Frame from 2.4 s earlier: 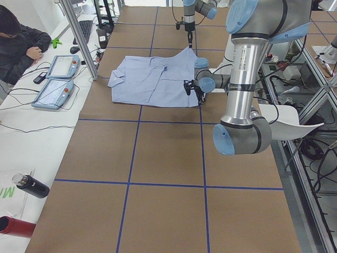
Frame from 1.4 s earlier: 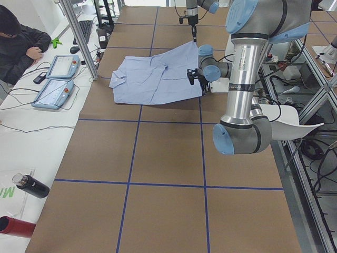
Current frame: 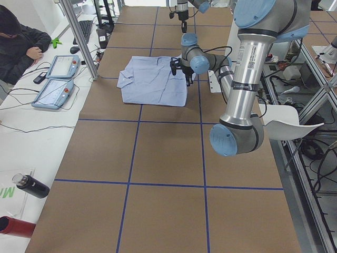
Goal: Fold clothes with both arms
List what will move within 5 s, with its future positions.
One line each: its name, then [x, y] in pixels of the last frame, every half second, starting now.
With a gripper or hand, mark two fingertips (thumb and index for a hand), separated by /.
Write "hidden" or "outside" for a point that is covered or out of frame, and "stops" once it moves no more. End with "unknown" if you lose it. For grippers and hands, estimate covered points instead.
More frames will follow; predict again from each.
light blue shirt: [156, 80] [154, 79] [152, 79] [149, 79] [147, 79] [145, 79] stops
robot's left gripper: [189, 86]/[189, 86] [176, 85]/[176, 85] [167, 83]/[167, 83] [152, 84]/[152, 84] [137, 86]/[137, 86] [126, 89]/[126, 89] [123, 94]/[123, 94] [122, 100]/[122, 100] [122, 99]/[122, 99] [122, 102]/[121, 95] [124, 99]/[122, 88]
robot's right gripper: [186, 39]/[186, 39] [173, 36]/[173, 36] [162, 38]/[162, 38] [151, 36]/[151, 36] [142, 40]/[142, 40] [137, 44]/[137, 44] [136, 46]/[136, 46] [136, 48]/[136, 48] [137, 49]/[137, 49] [135, 49]/[138, 46] [143, 49]/[147, 45]

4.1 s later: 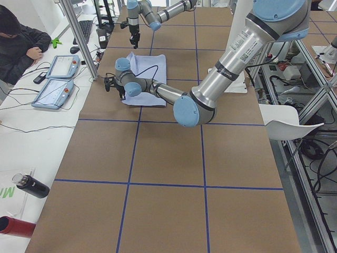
light blue shirt: [143, 81] [143, 81] [143, 81] [143, 81] [143, 81] [143, 81] [143, 81] [150, 75] [160, 71] [171, 67] [181, 64]
robot's left gripper: [122, 100]/[122, 99] [122, 103]/[121, 94] [125, 96]/[123, 85] [128, 89]/[125, 78] [129, 88]/[126, 77] [129, 89]/[127, 77] [130, 89]/[127, 77] [130, 88]/[128, 77] [131, 86]/[129, 75] [134, 85]/[131, 74] [142, 85]/[139, 73]
robot's right gripper: [136, 49]/[137, 49] [135, 48]/[139, 45] [147, 51]/[151, 47] [158, 54]/[161, 50] [162, 57]/[164, 53] [164, 59]/[166, 55] [165, 56]/[165, 56] [173, 50]/[173, 50] [190, 45]/[190, 45] [210, 44]/[210, 44] [217, 45]/[217, 44]

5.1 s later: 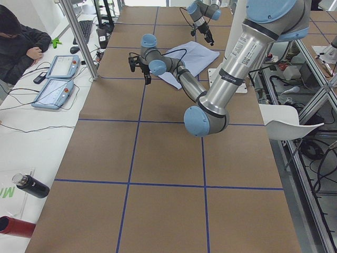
light blue shirt: [184, 63] [184, 63] [184, 63] [184, 63] [184, 63] [184, 63] [183, 63] [181, 64] [178, 66] [169, 70] [164, 72]
robot's left gripper: [147, 84]/[144, 73] [174, 82]/[169, 72] [177, 86]/[172, 78] [180, 89]/[175, 81] [182, 90]/[178, 83] [180, 91]/[176, 85] [179, 90]/[177, 87] [178, 87]/[178, 87] [163, 86]/[163, 86] [142, 85]/[142, 85] [129, 79]/[128, 79]
robot's right gripper: [213, 46]/[213, 44] [185, 41]/[189, 39] [174, 38]/[178, 36] [173, 38]/[176, 36] [172, 38]/[176, 36] [173, 37]/[176, 36] [173, 38]/[176, 36] [173, 38]/[176, 36] [171, 36]/[175, 35] [169, 35]/[173, 34] [169, 35]/[172, 34]

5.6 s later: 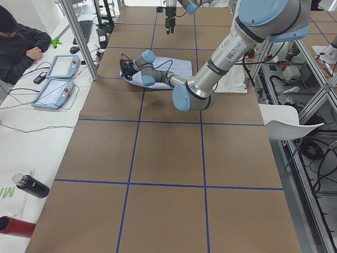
robot's left gripper: [123, 77]/[122, 76] [124, 79]/[123, 73] [140, 87]/[138, 75] [167, 89]/[163, 78] [191, 89]/[185, 79] [195, 90]/[190, 82] [194, 87]/[191, 83] [193, 87]/[191, 84] [189, 84]/[189, 83] [187, 81]/[187, 81] [186, 82]/[186, 82]
robot's right gripper: [168, 35]/[172, 34] [168, 35]/[172, 34] [166, 36]/[170, 35] [164, 37]/[168, 36] [163, 37]/[167, 36] [164, 37]/[167, 36] [164, 37]/[167, 36] [164, 37]/[167, 36] [165, 39]/[168, 38] [171, 47]/[174, 45] [180, 58]/[183, 53]

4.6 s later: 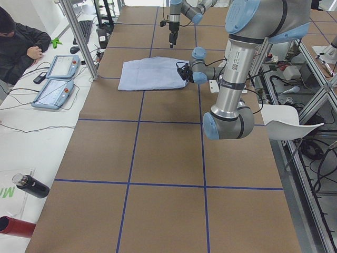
robot's right gripper: [172, 49]/[175, 46] [182, 59]/[184, 54] [190, 65]/[192, 60] [191, 67]/[193, 61] [191, 67]/[193, 61] [191, 67]/[193, 62] [190, 66]/[191, 63] [189, 65]/[190, 62] [188, 65]/[189, 63] [188, 64]/[188, 64] [188, 61]/[188, 61]

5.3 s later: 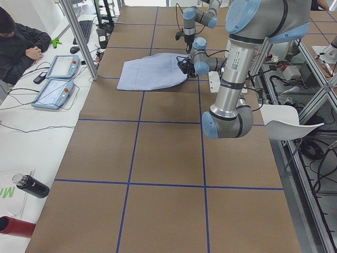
human hand (person's left) on the right: [39, 51]/[41, 56] [40, 51]/[41, 56] [40, 51]/[41, 56] [40, 51]/[41, 56] [40, 51]/[41, 56] [40, 51]/[41, 56] [40, 51]/[41, 56] [40, 51]/[41, 56] [40, 51]/[41, 56] [29, 46]/[28, 47] [18, 40]/[15, 39]
human hand (person's right) on the left: [38, 58]/[35, 63] [38, 58]/[35, 63] [38, 58]/[35, 63] [38, 58]/[35, 63] [38, 58]/[35, 63] [38, 58]/[35, 63] [38, 58]/[35, 63] [38, 58]/[35, 63] [38, 58]/[35, 63] [39, 56]/[38, 61] [40, 55]/[41, 59]
robot's right gripper: [191, 58]/[191, 58] [192, 58]/[192, 57] [189, 61]/[192, 58] [188, 66]/[194, 61] [189, 68]/[196, 64] [189, 69]/[196, 64] stops

